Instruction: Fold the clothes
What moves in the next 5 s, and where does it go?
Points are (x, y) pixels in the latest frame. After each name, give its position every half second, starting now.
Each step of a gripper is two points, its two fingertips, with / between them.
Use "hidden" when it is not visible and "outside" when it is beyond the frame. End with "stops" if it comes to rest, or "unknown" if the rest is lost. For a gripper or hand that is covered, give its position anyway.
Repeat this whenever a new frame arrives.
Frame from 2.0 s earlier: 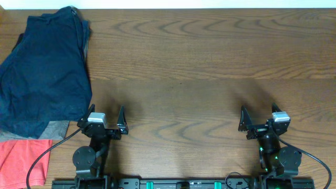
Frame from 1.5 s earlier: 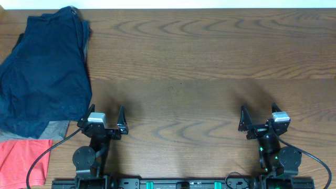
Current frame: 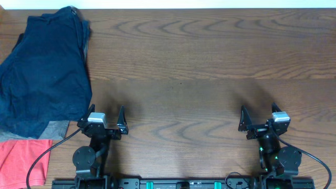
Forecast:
robot's left gripper: (95, 105)/(122, 106) (95, 105)/(122, 106) (95, 105)/(122, 106) (95, 105)/(122, 106) (91, 101)/(119, 101) (84, 59)/(114, 61) (76, 30)/(104, 32) (63, 54)/(85, 54) (71, 62)/(85, 62) (71, 62)/(81, 62) (76, 63)/(76, 63)
robot's right gripper: (243, 106)/(271, 103) (243, 106)/(271, 103) (243, 106)/(271, 103) (243, 106)/(270, 103) (241, 97)/(270, 91) (236, 63)/(260, 59) (230, 57)/(251, 55) (235, 58)/(251, 57) (234, 61)/(246, 61) stops

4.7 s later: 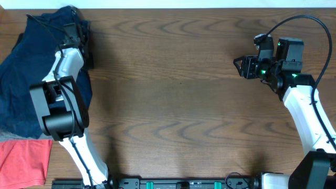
navy blue shorts: (48, 71) (51, 69) (56, 69) (57, 69) (57, 69) (57, 69) (58, 69) (65, 69) stops
robot's left gripper: (76, 65)/(79, 65) (70, 48)/(71, 48) (144, 31)/(145, 32) (98, 36)/(119, 36) (78, 55)/(97, 53) (83, 58)/(90, 57) (91, 61)/(92, 61) (164, 50)/(165, 50) (113, 51)/(131, 53) (46, 73)/(65, 67) (17, 85)/(36, 75)
robot's right gripper: (234, 61)/(246, 60) (235, 59)/(246, 58) (254, 61)/(265, 63) (247, 67)/(264, 69) (236, 69)/(252, 70) (236, 68)/(252, 69) (237, 68)/(252, 68) (248, 66)/(262, 67) (250, 69)/(267, 71) stops

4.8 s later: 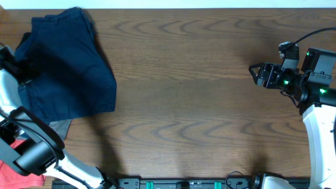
navy blue shorts: (65, 69) (65, 69) (65, 69) (67, 69) (86, 61) (151, 72) (163, 78) (166, 79) (166, 79) (166, 79) (172, 75)
robot's left gripper: (17, 82)/(35, 72) (31, 95)/(47, 86) (41, 93)/(51, 88) (51, 88)/(51, 87) (139, 44)/(139, 44) (234, 71)/(235, 72) (197, 54)/(219, 65) (149, 57)/(171, 61) (150, 66)/(168, 70) (160, 70)/(168, 72) (175, 56)/(176, 56)
robot's right gripper: (250, 67)/(267, 69) (250, 67)/(267, 69) (250, 67)/(267, 69) (250, 67)/(267, 68) (260, 66)/(274, 67) (271, 75)/(290, 78) (269, 78)/(291, 80) (263, 80)/(283, 82) stops

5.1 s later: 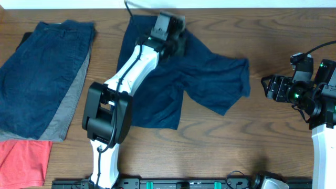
navy blue shorts: (174, 74) (194, 73) (191, 75) (188, 76) (187, 77) (187, 77) (187, 77) (187, 77) (187, 77) (182, 84) (176, 87)
robot's left gripper: (184, 42)/(185, 42) (218, 6)/(226, 9) (188, 29)/(209, 30) (133, 38)/(157, 37) (125, 45)/(149, 45) (125, 44)/(149, 45) (123, 46)/(147, 46) (127, 72)/(146, 73) (125, 79)/(132, 79) (126, 97)/(126, 97) (99, 99)/(108, 97)
robot's right gripper: (262, 79)/(282, 82) (263, 79)/(282, 81) (263, 78)/(282, 80) (245, 78)/(264, 76) (244, 74)/(265, 77) (221, 73)/(241, 72) (195, 82)/(213, 74) (192, 84)/(210, 76) (191, 84)/(209, 76) (190, 86)/(208, 77) (182, 76)/(200, 67)

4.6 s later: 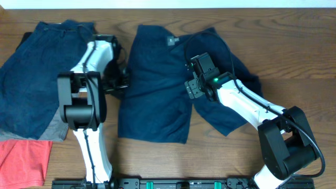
navy blue shorts: (181, 85) (175, 87) (169, 90) (169, 90) (169, 90) (169, 90) (169, 90) (169, 90) (173, 89) (191, 86) (197, 85)
robot's left gripper: (121, 100)/(121, 100) (93, 98)/(111, 94) (90, 81)/(109, 76) (95, 67)/(114, 63) (94, 62)/(114, 58) (94, 61)/(114, 57) (94, 61)/(114, 57) (94, 60)/(114, 56) (94, 60)/(114, 56) (94, 59)/(114, 55) (94, 57)/(113, 53)
robot's right gripper: (190, 87)/(207, 79) (179, 73)/(197, 64) (184, 63)/(203, 55) (197, 60)/(214, 57) (195, 54)/(210, 52) (210, 55)/(212, 55) (209, 51)/(223, 50) (206, 57)/(216, 55) (213, 56)/(213, 56) (243, 44)/(246, 44) (243, 40)/(255, 40)

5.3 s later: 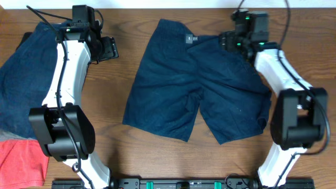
navy blue shorts: (197, 85) (197, 84) (198, 84) (209, 80) (218, 77) (218, 77) (218, 77) (218, 77) (206, 83) (196, 87) (193, 89)
robot's left gripper: (94, 57)/(113, 53) (94, 57)/(113, 53) (94, 57)/(113, 53) (94, 57)/(113, 53) (95, 58)/(114, 54) (122, 75)/(140, 76) (132, 91)/(148, 94) (140, 99)/(145, 100) (126, 111)/(127, 111) (109, 121)/(122, 119) (111, 87)/(128, 84)
robot's right gripper: (219, 36)/(237, 33) (224, 34)/(242, 33) (228, 35)/(229, 35) (251, 24)/(255, 24) (251, 28)/(269, 31) (230, 31)/(249, 31) (229, 33)/(247, 33) (223, 34)/(241, 33) (218, 35)/(234, 33) (211, 35)/(228, 33) (212, 44)/(226, 43)

